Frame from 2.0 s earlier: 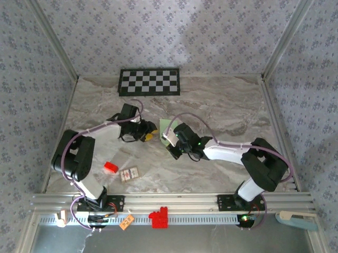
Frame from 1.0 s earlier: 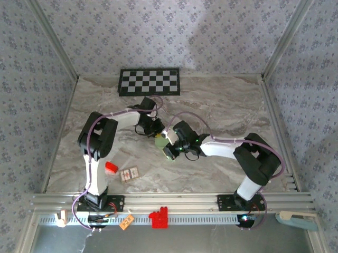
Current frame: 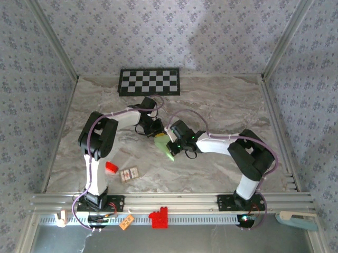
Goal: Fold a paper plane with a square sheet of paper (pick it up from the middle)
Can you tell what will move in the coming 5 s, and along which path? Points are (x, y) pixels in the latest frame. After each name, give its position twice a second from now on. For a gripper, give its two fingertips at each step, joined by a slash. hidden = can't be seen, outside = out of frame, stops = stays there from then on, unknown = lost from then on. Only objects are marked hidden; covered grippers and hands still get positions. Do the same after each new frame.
robot's left gripper: (162, 135)/(164, 134) (162, 135)/(164, 134) (162, 135)/(164, 134) (160, 132)/(162, 130) (159, 130)/(160, 129) (159, 133)/(160, 132) (159, 133)/(160, 132) (159, 133)/(160, 132) (159, 133)/(160, 132) (159, 133)/(160, 132) (155, 126)/(158, 124)

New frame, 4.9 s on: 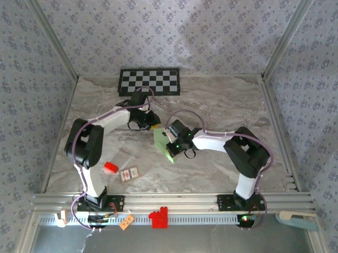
robot's left gripper: (157, 126)/(159, 124) (157, 140)/(158, 139) (162, 144)/(162, 143) (160, 148)/(161, 147) (159, 149)/(160, 148) stops
robot's right gripper: (170, 150)/(170, 150) (170, 150)/(170, 150) (169, 150)/(170, 149) (170, 150)/(170, 149) (169, 149)/(170, 149) (168, 146)/(172, 144) (166, 151)/(168, 150) (165, 157)/(167, 156) (166, 157)/(168, 156) (166, 157)/(168, 156) (169, 160)/(171, 159)

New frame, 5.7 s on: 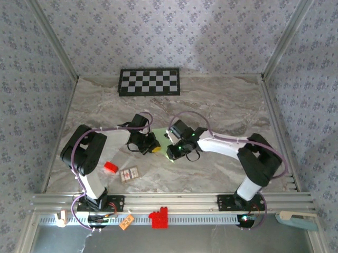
robot's left gripper: (159, 150)/(159, 149) (159, 149)/(160, 148) (158, 148)/(159, 147) (163, 150)/(164, 150) (163, 152)/(164, 152) (160, 151)/(161, 150) (152, 145)/(153, 144) (146, 138)/(147, 137) (158, 146)/(158, 146) stops
robot's right gripper: (170, 156)/(171, 155) (169, 157)/(170, 157) (169, 157)/(170, 156) (169, 157)/(170, 156) (169, 157)/(170, 156) (169, 156)/(169, 156) (169, 156)/(169, 156) (169, 156)/(169, 156) (169, 156)/(169, 156) (169, 154)/(169, 154) (163, 150)/(164, 150)

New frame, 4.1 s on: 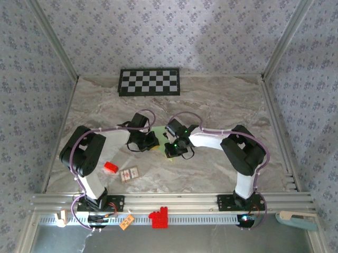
robot's left gripper: (157, 146)/(158, 145) (158, 144)/(159, 144) (158, 144)/(159, 144) (158, 144)/(158, 144) (156, 142)/(160, 140) (144, 139)/(149, 133) (149, 143)/(154, 137) (153, 142)/(156, 138) (155, 142)/(157, 139) (157, 140)/(157, 139) (160, 136)/(160, 135)
robot's right gripper: (169, 156)/(169, 156) (167, 152)/(167, 152) (163, 150)/(163, 150) (168, 154)/(169, 154) (172, 150)/(176, 149) (163, 143)/(168, 142) (166, 145)/(171, 144) (167, 145)/(171, 144) (167, 145)/(171, 144) (170, 141)/(176, 139) (169, 147)/(175, 144)

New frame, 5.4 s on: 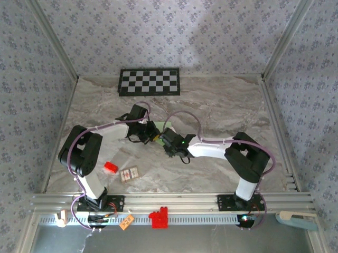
robot's left gripper: (160, 136)/(160, 136) (159, 136)/(160, 136) (159, 137)/(160, 136) (151, 133)/(154, 129) (157, 138)/(160, 136) (159, 141)/(161, 139) stops

